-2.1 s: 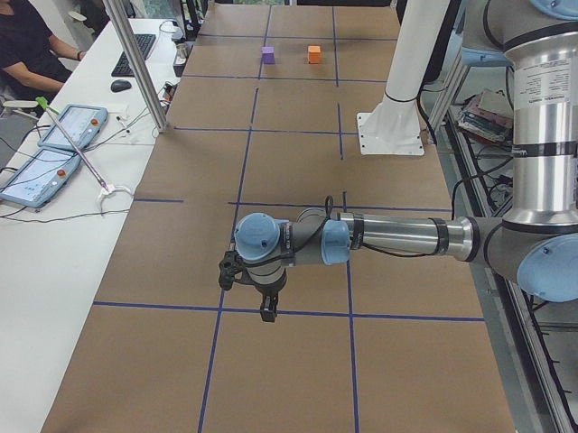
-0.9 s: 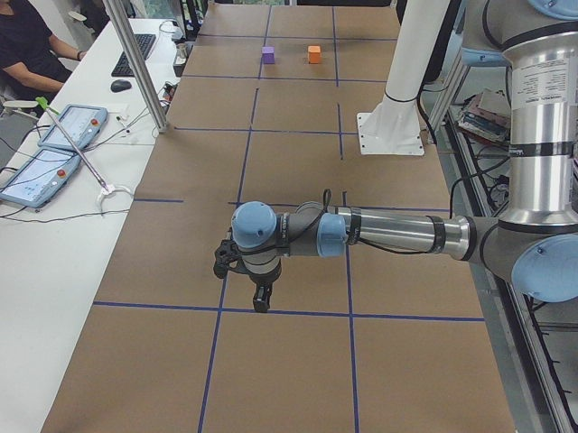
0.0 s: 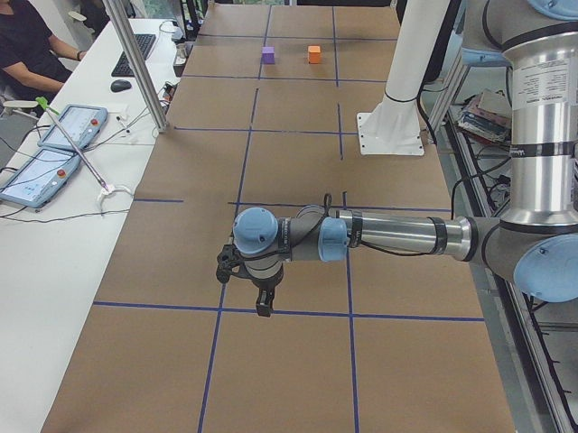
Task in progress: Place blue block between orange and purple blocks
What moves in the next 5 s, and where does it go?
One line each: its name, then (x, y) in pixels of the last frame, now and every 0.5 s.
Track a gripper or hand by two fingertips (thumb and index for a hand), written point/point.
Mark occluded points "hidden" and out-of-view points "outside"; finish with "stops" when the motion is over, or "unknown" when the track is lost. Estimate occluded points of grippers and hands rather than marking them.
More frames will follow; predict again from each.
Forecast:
light blue block: hidden hidden (279, 232) (279, 232) (279, 232) (277, 222) (275, 208) (278, 146) (279, 131) (280, 126) (281, 126)
robot's left gripper: (269, 308)/(275, 276) (265, 290)/(274, 260) (272, 250)/(276, 225) (283, 234)/(285, 212) (284, 237)/(287, 216) (278, 241)/(281, 221) (271, 216)/(273, 203) (272, 153)/(275, 143) (280, 135)/(282, 127) stops

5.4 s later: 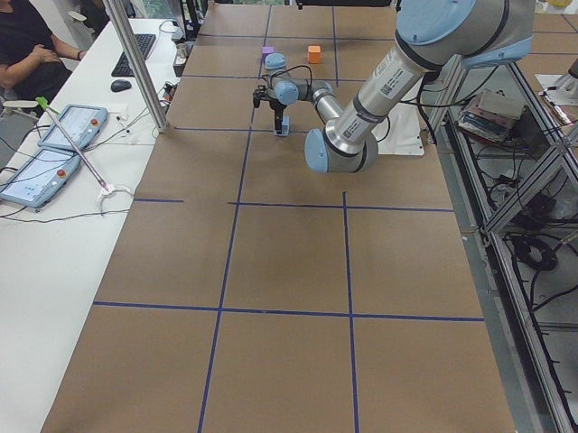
light blue block: (282, 126) (282, 126) (282, 126) (282, 126) (282, 126) (282, 126) (282, 126) (282, 126) (277, 111) (274, 94) (282, 75)
hand on the left: (43, 46)/(56, 54) (46, 47)/(57, 55) (48, 48)/(58, 56) (52, 49)/(61, 56) (57, 50)/(65, 57) (59, 43)/(67, 50) (63, 39)/(70, 45) (71, 44)/(79, 49) stops
robot's left gripper: (280, 134)/(282, 120) (276, 125)/(277, 110) (282, 142)/(284, 124) (287, 156)/(288, 136) (285, 162)/(287, 143) stops
robot's right gripper: (302, 8)/(300, 1) (296, 13)/(295, 7) (289, 37)/(288, 32) (286, 84)/(287, 76) (277, 111)/(279, 101) (276, 124)/(278, 112) (280, 126)/(282, 113) (282, 129)/(283, 116) (277, 126)/(277, 118) (273, 96)/(274, 90) (280, 67)/(282, 60)

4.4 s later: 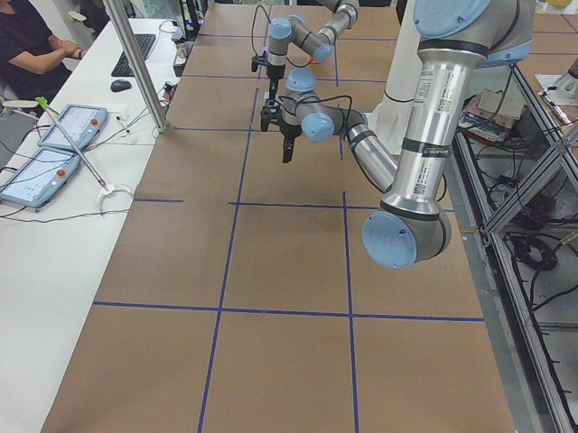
light blue block: (273, 98) (280, 79) (288, 60) (294, 44) (293, 48) (291, 52) stops
robot's left gripper: (285, 162)/(287, 143) (285, 161)/(287, 142) (286, 161)/(287, 142) (286, 161)/(287, 141) (286, 161)/(287, 141) (286, 160)/(287, 141) (286, 160)/(287, 141) (286, 159)/(287, 140) (286, 159)/(287, 139) (286, 160)/(287, 141) (286, 174)/(291, 156)
robot's right gripper: (272, 104)/(273, 97) (279, 72)/(282, 65) (287, 53)/(289, 46) (298, 46)/(298, 39) (296, 50)/(296, 43) (291, 55)/(292, 48) (292, 56)/(292, 49) (291, 56)/(291, 49) (291, 57)/(291, 48) (290, 54)/(291, 43) (290, 34)/(292, 24)

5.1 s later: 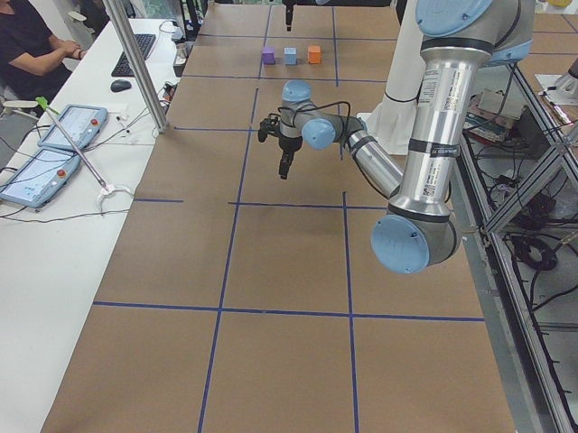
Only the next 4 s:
robot's left gripper: (284, 179)/(290, 161) (252, 215)/(265, 196) (226, 267)/(241, 243) (240, 292)/(251, 262) (245, 307)/(256, 277) (250, 307)/(259, 276) (260, 308)/(269, 277) (269, 307)/(278, 276) (270, 307)/(278, 275)
robot's right gripper: (291, 29)/(292, 20) (295, 17)/(296, 8) (297, 10)/(297, 2) (299, 7)/outside stops

